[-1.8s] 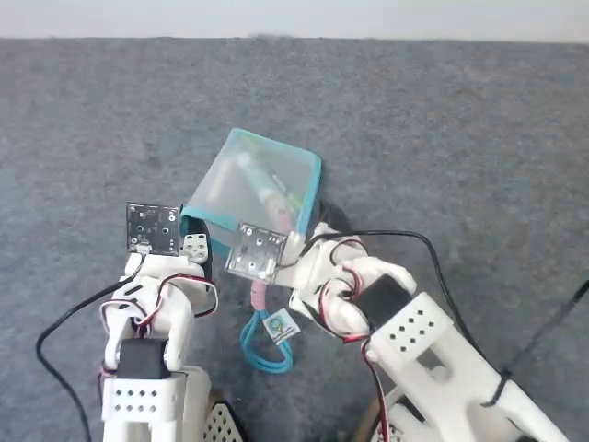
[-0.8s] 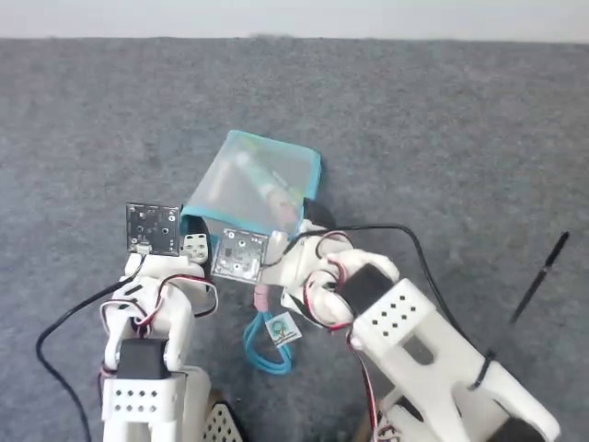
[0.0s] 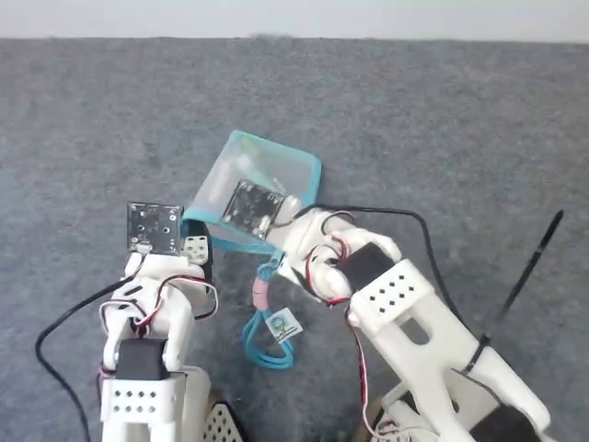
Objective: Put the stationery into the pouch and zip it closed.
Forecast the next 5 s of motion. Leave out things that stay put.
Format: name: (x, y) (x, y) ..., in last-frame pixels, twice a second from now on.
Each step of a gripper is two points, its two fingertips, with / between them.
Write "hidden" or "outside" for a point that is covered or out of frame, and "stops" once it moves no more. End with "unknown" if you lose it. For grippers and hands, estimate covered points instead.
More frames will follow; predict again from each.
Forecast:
blue-edged mesh zipper pouch: (257, 194) (260, 181) (260, 178) (257, 193) (256, 200) (262, 192) (267, 174) (268, 180) (269, 185) stops
left gripper: (180, 215)/(190, 214) (171, 215)/(205, 217) (223, 233)/(260, 249) (233, 238)/(275, 257) (233, 236)/(269, 250) (235, 236)/(245, 239) (239, 237)/(283, 256) (240, 236)/(271, 249) (240, 235)/(258, 242) (235, 232)/(243, 235) (208, 225)/(216, 227)
right gripper: (283, 214)/(291, 207) (291, 203)/(298, 196) (293, 200)/(300, 194) (291, 214)/(299, 208) (285, 223)/(293, 216) (285, 216)/(293, 210) (301, 203)/(308, 196) (296, 218)/(313, 200) (292, 234)/(318, 205) (292, 245)/(325, 208) (313, 236)/(340, 207)

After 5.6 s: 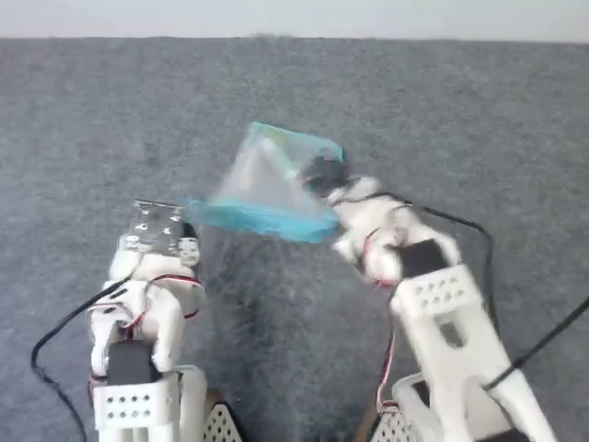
blue-edged mesh zipper pouch: (273, 184) (283, 193) (313, 194) (309, 193) (308, 193) (315, 197) (318, 200) stops
left gripper: (176, 215)/(183, 216) (219, 228)/(227, 231) (265, 244)/(274, 248) (253, 238)/(261, 241) (243, 233)/(256, 238) (246, 235)/(281, 251) (232, 233)/(282, 254) (206, 226)/(255, 243) (182, 210)/(190, 212) (173, 206)/(180, 206) (176, 220)/(183, 221)
right gripper: (338, 226)/(358, 205) (383, 221)/(394, 215) (385, 224)/(396, 218) (380, 227)/(391, 221) (376, 229)/(387, 223) (376, 229)/(387, 223) (362, 241)/(372, 235) (352, 255)/(361, 249) (386, 255)/(395, 249) (394, 280)/(402, 275) (407, 290)/(415, 285)

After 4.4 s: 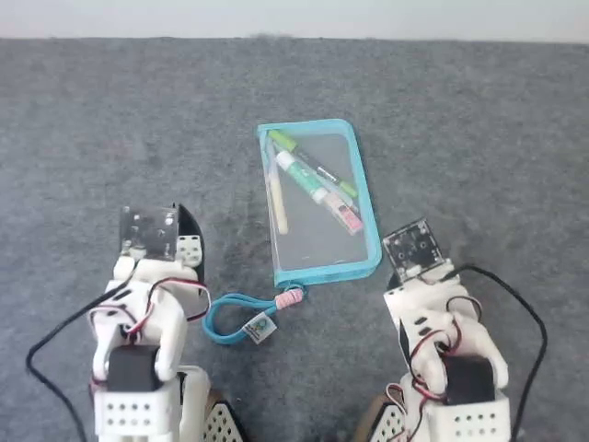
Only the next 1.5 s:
left gripper: (172, 204)/(179, 203) (175, 215)/(182, 215) (179, 244)/(187, 245) (183, 268)/(190, 269)
right gripper: (390, 278)/(399, 273) (407, 288)/(415, 284) (407, 295)/(415, 291) (407, 301)/(415, 296)

